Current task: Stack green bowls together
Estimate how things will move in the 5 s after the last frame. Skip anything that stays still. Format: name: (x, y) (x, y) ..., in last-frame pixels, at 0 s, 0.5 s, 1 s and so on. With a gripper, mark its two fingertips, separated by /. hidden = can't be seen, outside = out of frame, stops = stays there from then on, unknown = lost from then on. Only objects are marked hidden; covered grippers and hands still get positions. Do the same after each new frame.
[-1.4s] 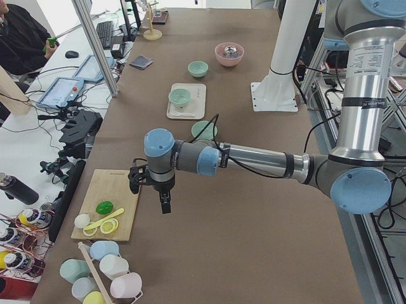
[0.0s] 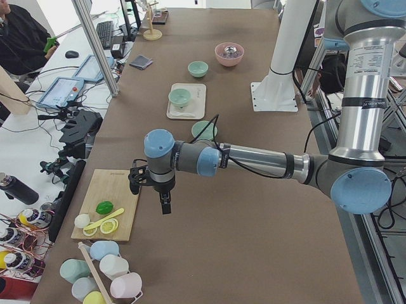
robot's left gripper: (167, 211)/(165, 190) (167, 211)/(165, 190) (162, 203)/(161, 182) (159, 184)/(161, 164) (163, 165)/(164, 146) (166, 159)/(166, 141) (171, 147)/(169, 131) (185, 139)/(183, 124) (193, 139)/(192, 125) (198, 140)/(198, 127) (201, 144)/(200, 132)
robot's right gripper: (198, 5)/outside (197, 5)/outside (196, 5)/outside (193, 6)/(194, 1) (188, 11)/(188, 6) (184, 22)/(184, 17) (184, 32)/(183, 26) (183, 41)/(182, 34) (184, 49)/(184, 42) stops

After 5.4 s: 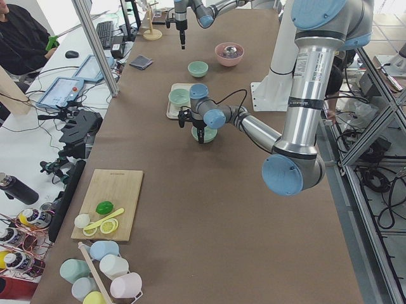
green bowl: (204, 131) (202, 131) (201, 131) (199, 126) (197, 119) (196, 112) (195, 109) (194, 108) (192, 106) (189, 105) (187, 103)
robot's left gripper: (201, 142)/(201, 136) (201, 143)/(201, 139) (201, 140)/(201, 139) (202, 135)/(202, 135) (200, 130)/(200, 129) (197, 120)/(197, 119) (195, 117)/(195, 116) (194, 116)/(194, 115) (193, 116)/(193, 116) (193, 116)/(193, 115) (189, 111)/(189, 110)
robot's right gripper: (184, 50)/(183, 44) (184, 50)/(183, 45) (184, 50)/(184, 45) (184, 50)/(184, 45) (186, 53)/(186, 47) (190, 58)/(189, 52) (196, 65)/(194, 58) (198, 65)/(197, 61) (199, 63)/(199, 63) (199, 61)/(199, 61) (197, 57)/(197, 57)

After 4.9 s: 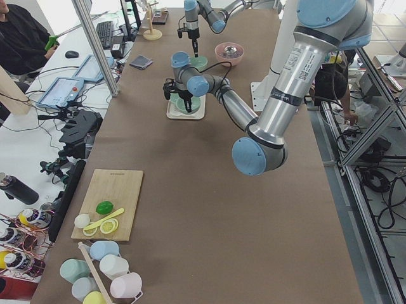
green bowl: (188, 104) (182, 98) (176, 92) (173, 88) (175, 89) (177, 91) (178, 92) stops
green bowl: (197, 63) (197, 63) (196, 62) (195, 61) (193, 58) (191, 54) (189, 50) stops
robot's left gripper: (190, 112)/(190, 112) (183, 104)/(182, 103) (177, 95)/(176, 94) (175, 95)/(175, 95) (179, 96)/(179, 95) (180, 96)/(180, 95) (180, 99)/(180, 98) stops
robot's right gripper: (197, 58)/(197, 58) (197, 56)/(197, 56) (197, 56)/(197, 56) (196, 56)/(196, 56) (193, 52)/(193, 52) (191, 45)/(191, 45) stops

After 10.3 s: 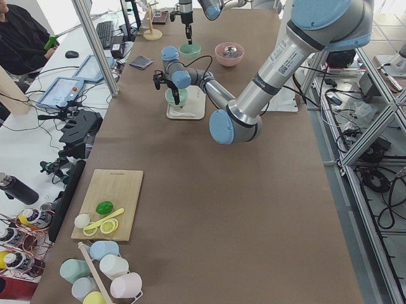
green bowl: (190, 51) (185, 57) (181, 63) (179, 69) (178, 75) (178, 81) (178, 84) (178, 86) stops
robot's left gripper: (177, 104)/(175, 92) (177, 109)/(176, 97) (176, 118)/(176, 104) (175, 121)/(176, 108) (175, 122)/(176, 108) stops
robot's right gripper: (191, 45)/(191, 45) (189, 49)/(189, 48) (182, 57)/(182, 57) (174, 69)/(174, 69) (177, 77)/(177, 77) (179, 81)/(179, 80) (180, 82)/(180, 82) stops

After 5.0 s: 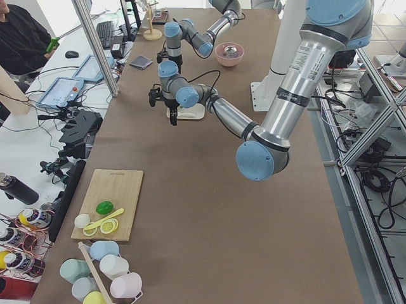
robot's left gripper: (175, 125)/(176, 111) (175, 125)/(176, 112) (175, 125)/(176, 112) (175, 126)/(176, 112) (175, 126)/(176, 112) (175, 126)/(176, 112) (175, 125)/(176, 112) (171, 125)/(172, 111) (163, 130)/(165, 116) (152, 150)/(157, 134) (149, 172)/(152, 154)
robot's right gripper: (179, 85)/(179, 84) (179, 85)/(179, 84) (179, 85)/(179, 84) (179, 85)/(179, 85) (178, 86)/(178, 85) (178, 86)/(178, 86) (177, 87)/(179, 83) (176, 83)/(178, 76) (177, 65)/(178, 59) (177, 41)/(177, 35) (185, 16)/(184, 11)

